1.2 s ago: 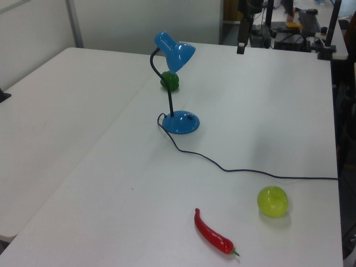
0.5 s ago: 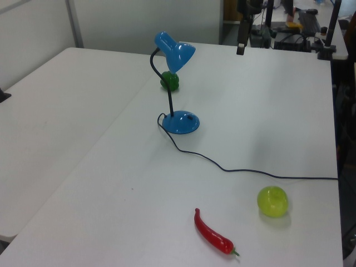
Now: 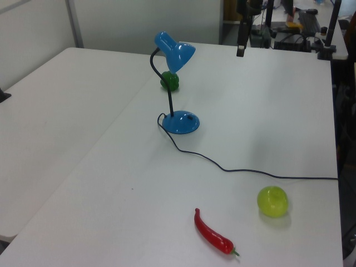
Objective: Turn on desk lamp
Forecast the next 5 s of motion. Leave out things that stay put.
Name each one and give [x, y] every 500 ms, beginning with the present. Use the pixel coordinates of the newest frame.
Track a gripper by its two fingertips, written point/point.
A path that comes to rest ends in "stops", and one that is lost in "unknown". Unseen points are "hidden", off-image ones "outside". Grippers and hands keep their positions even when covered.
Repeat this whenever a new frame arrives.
gripper: [243, 48]/[240, 56] [241, 55]/[240, 56] [238, 63]/[238, 63] [224, 75]/[224, 76] [208, 87]/[208, 87] [196, 95]/[196, 95] [191, 105]/[191, 105] [190, 113]/[190, 113] [191, 116]/[190, 116] stops

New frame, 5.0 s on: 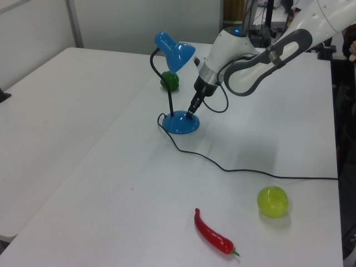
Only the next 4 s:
gripper: [188, 116]/[188, 116] [187, 116]/[187, 116] [187, 116]/[187, 116] [192, 117]/[192, 117] [208, 116]/[208, 116] [228, 114]/[226, 121] [241, 91]/[238, 102] [250, 58]/[242, 68] [254, 40]/[246, 49]

